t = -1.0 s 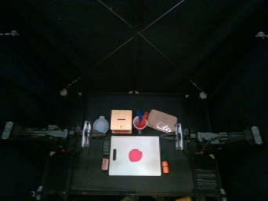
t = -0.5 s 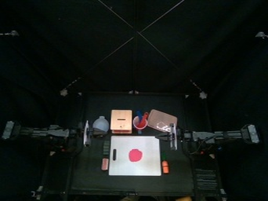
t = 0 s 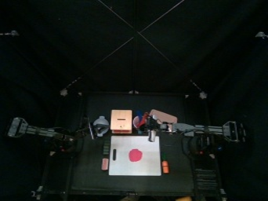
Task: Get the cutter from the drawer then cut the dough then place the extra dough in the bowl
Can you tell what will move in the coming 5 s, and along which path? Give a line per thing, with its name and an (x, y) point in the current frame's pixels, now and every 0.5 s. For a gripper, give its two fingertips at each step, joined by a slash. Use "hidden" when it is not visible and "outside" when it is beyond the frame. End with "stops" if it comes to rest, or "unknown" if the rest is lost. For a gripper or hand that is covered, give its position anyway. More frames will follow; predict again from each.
wooden drawer with red front: (121, 125) (121, 125) (121, 125) (121, 125) (121, 125) (121, 125) (121, 125) (121, 125) (121, 126) (121, 129) (121, 131)
robot's left gripper: (108, 127)/(108, 127) (113, 132)/(113, 132) (119, 136)/(119, 136) (119, 137)/(120, 138) (117, 132)/(122, 132) (118, 132)/(123, 132) (120, 130)/(124, 130) (120, 130)/(124, 131) (120, 131)/(124, 131) (120, 134)/(124, 135) (120, 139)/(123, 141)
robot's right gripper: (138, 129)/(138, 128) (122, 127)/(122, 127) stops

